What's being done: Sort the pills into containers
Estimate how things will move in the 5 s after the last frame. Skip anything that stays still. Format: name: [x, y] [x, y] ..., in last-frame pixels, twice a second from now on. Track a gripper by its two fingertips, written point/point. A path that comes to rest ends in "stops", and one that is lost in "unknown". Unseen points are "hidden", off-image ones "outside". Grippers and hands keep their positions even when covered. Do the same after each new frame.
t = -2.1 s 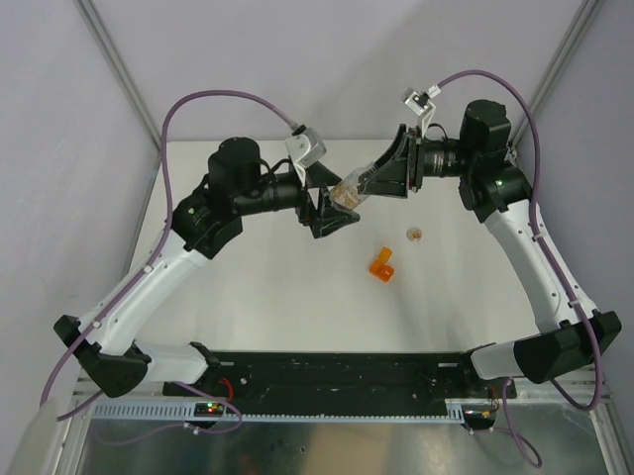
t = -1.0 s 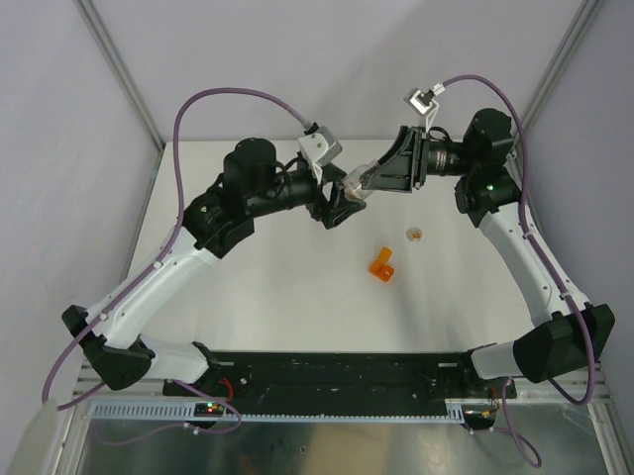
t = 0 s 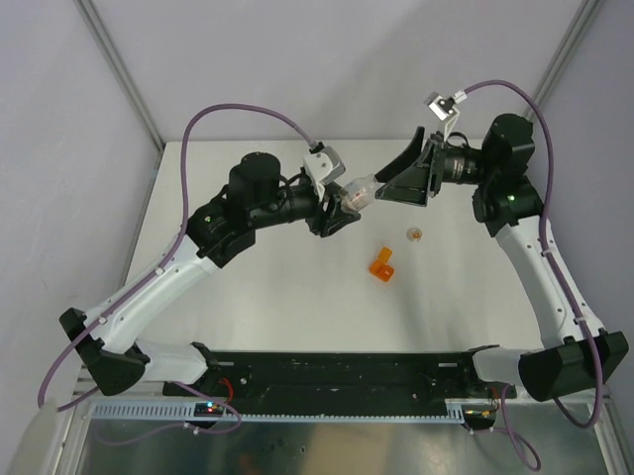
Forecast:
clear pill bottle: [360, 193] [337, 224] [333, 246] [342, 257] [354, 259] [367, 258] stops
robot's left gripper: [349, 196]/[360, 214] [324, 220]/[333, 239] [324, 252]/[331, 269] [332, 257]/[338, 273] [341, 262]/[347, 277] [355, 259]/[360, 273] stops
robot's right gripper: [376, 191]/[375, 176] [388, 213]/[402, 194] [392, 255]/[413, 237] [394, 264]/[417, 248] [401, 261]/[425, 247] [409, 257]/[434, 245] [414, 256]/[437, 245] [417, 256]/[440, 246] stops

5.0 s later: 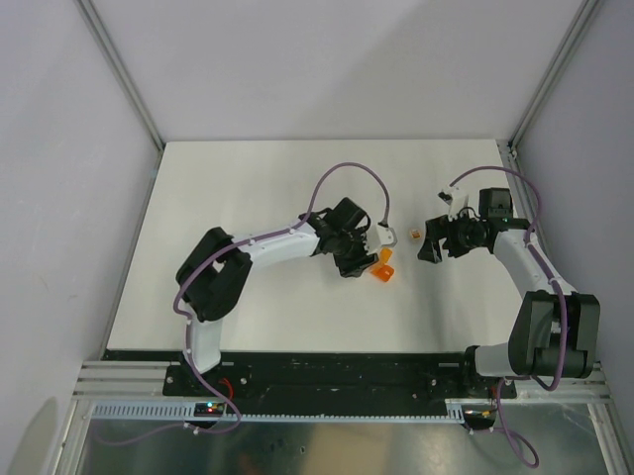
robot's right gripper: [419, 255]/[442, 246] [420, 256]/[443, 247] [419, 257]/[442, 248] [420, 257]/[443, 248] [420, 257]/[442, 248] [420, 258]/[442, 249] [420, 257]/[442, 249] [420, 257]/[442, 249] [420, 258]/[442, 249] [420, 258]/[442, 250] [404, 263]/[425, 252]

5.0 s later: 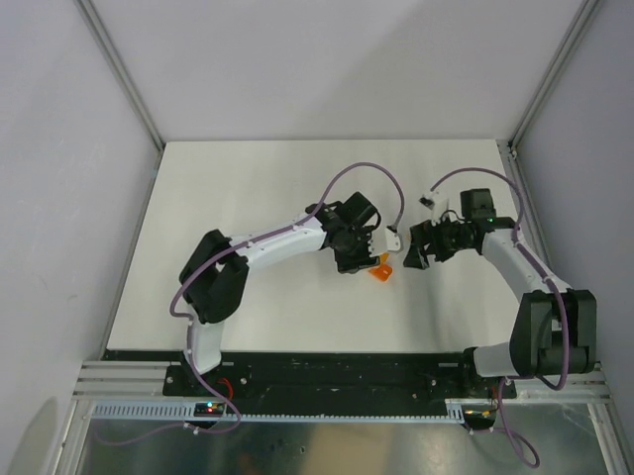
clear pill bottle: [371, 257] [358, 237] [345, 217] [331, 200] [315, 189] [301, 179] [302, 185] [300, 189] stops
robot's left gripper: [353, 255]/[355, 272] [347, 256]/[350, 272] [343, 236]/[350, 254] [318, 188]/[330, 207] [298, 175]/[311, 194] [302, 182]/[314, 199] [301, 188]/[313, 205] [298, 193]/[311, 209] stops
robot's right gripper: [405, 263]/[426, 252] [393, 268]/[412, 258] [397, 251]/[414, 241] [386, 257]/[402, 246] [382, 264]/[399, 252] [374, 274]/[390, 261] [368, 280]/[385, 265] [363, 284]/[380, 268] [365, 284]/[382, 268] [373, 285]/[384, 274] [369, 292]/[380, 281]

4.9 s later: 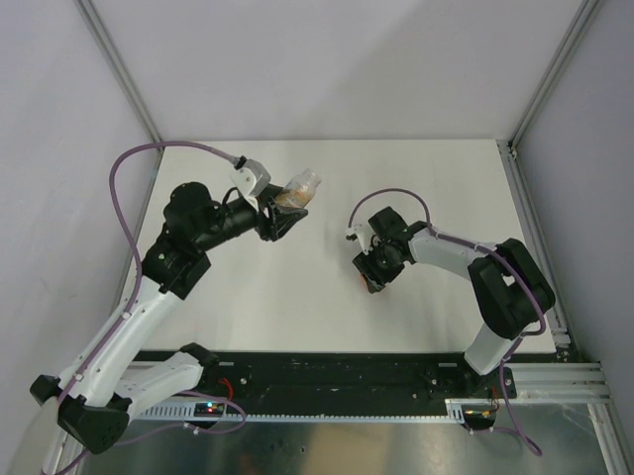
clear pill bottle: [298, 191] [298, 191] [299, 195] [299, 198] [304, 215] [313, 234] [325, 251] [337, 265] [345, 266] stops
orange flip-lid pill box: [372, 274] [372, 274] [368, 275] [363, 277] stops
robot's left gripper: [294, 193]/[307, 209] [293, 193]/[306, 209] [294, 198]/[307, 214] [294, 200]/[306, 216] [297, 213]/[308, 229] [306, 238]/[313, 255] [317, 256]/[323, 272] [324, 265]/[330, 280] [333, 266]/[337, 282] stops
robot's right gripper: [370, 291]/[381, 280] [369, 291]/[380, 281] [367, 292]/[376, 282] [358, 295]/[369, 283] [360, 291]/[375, 277] [385, 259]/[407, 244] [414, 242]/[444, 227] [416, 248]/[445, 234] [416, 250]/[445, 236] stops

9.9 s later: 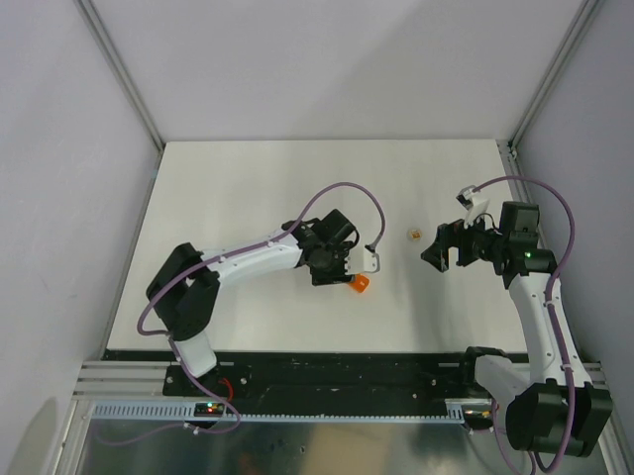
clear pill bottle: hidden hidden [345, 257] [347, 234] [353, 224] [360, 227] [362, 227] [362, 226] [359, 225] [350, 224] [344, 228]
robot's left gripper: [328, 265]/[329, 282] [328, 264]/[330, 282] [330, 260]/[334, 278] [337, 228]/[344, 248] [348, 221]/[355, 241] [354, 228]/[360, 247] [354, 226]/[360, 245] [354, 225]/[362, 243] [353, 226]/[361, 244] [340, 227]/[348, 245] [334, 231]/[343, 249]
robot's right gripper: [422, 254]/[448, 242] [422, 255]/[447, 242] [419, 255]/[443, 241] [389, 247]/[406, 222] [370, 222]/[386, 198] [368, 213]/[385, 189] [369, 212]/[388, 188] [370, 207]/[390, 184] [370, 208]/[390, 184] [390, 202]/[417, 189] [395, 231]/[421, 223]

